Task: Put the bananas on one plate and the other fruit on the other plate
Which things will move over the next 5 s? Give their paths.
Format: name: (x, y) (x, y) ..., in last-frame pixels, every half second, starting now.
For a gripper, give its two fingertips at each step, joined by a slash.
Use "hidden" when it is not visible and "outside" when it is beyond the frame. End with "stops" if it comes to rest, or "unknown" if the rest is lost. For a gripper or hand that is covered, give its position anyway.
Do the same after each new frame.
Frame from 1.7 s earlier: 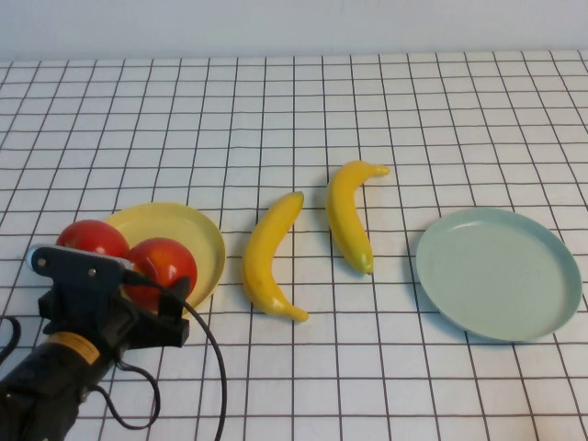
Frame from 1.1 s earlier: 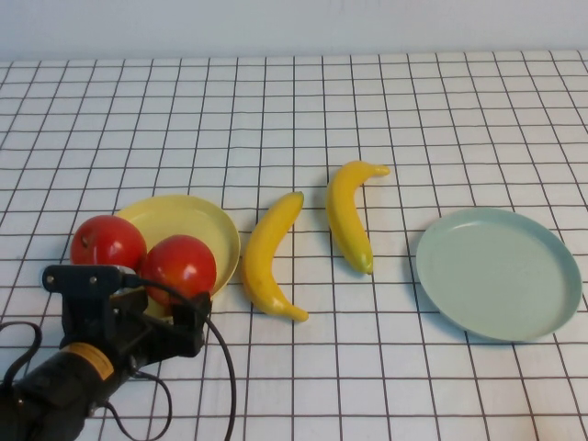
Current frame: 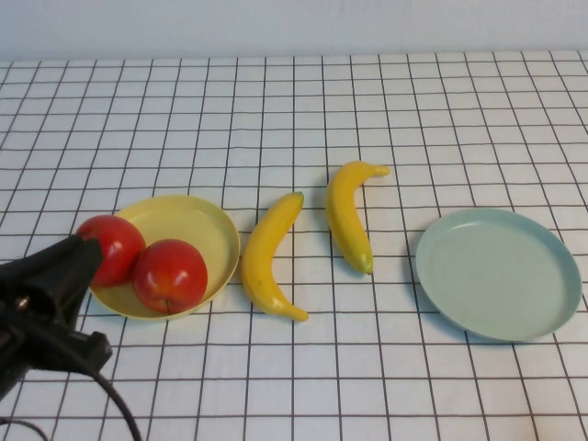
robot's left gripper: (89, 248)/(98, 251) (9, 322)/(9, 322) outside outside stops

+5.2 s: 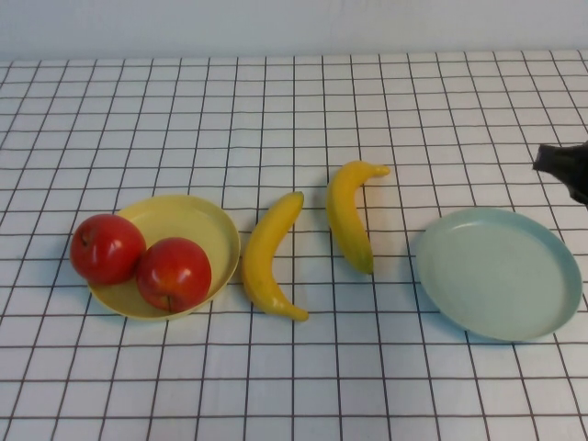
yellow banana: (349, 212) (349, 212) (349, 212) (349, 212) (350, 212) (353, 209) (388, 213) (468, 232) (548, 251) (529, 259) (526, 256)
robot's right gripper: (563, 162)/(563, 162) (472, 197)/(473, 197) (401, 206)/(438, 201) (362, 195)/(396, 189) (321, 228)/(351, 217) (339, 240)/(365, 229) (356, 195)/(381, 184) (494, 261)/(527, 251) (529, 279)/(560, 273) (511, 285)/(545, 278) (506, 255)/(543, 246)

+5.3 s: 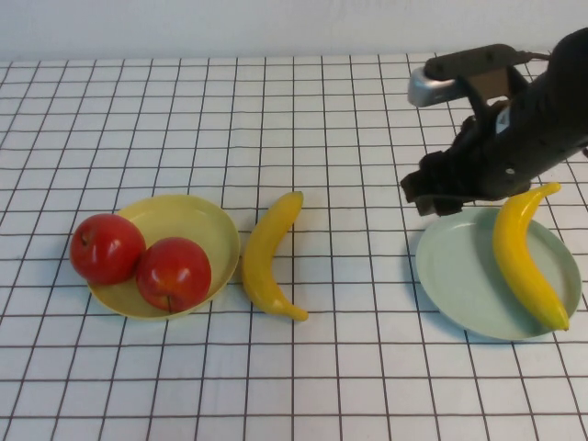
yellow banana: (267, 258) (267, 258) (266, 257) (274, 254) (284, 247) (346, 229) (458, 257) (492, 261) (487, 266) (486, 267) (479, 268)
robot's right gripper: (429, 201)/(464, 191) (288, 245)/(318, 233) (248, 255)/(284, 242) (247, 275)/(284, 263) (259, 274)/(284, 264) (290, 227)/(316, 215) (429, 277)/(460, 272) (461, 271)/(493, 270) (459, 280)/(491, 280) (459, 281)/(491, 280) (452, 281)/(497, 281)

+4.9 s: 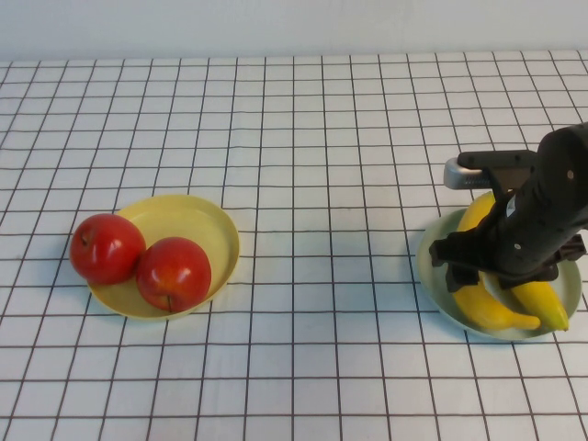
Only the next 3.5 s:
robot's right gripper: (453, 281)/(497, 280) (511, 177)/(515, 177) outside outside outside outside outside outside

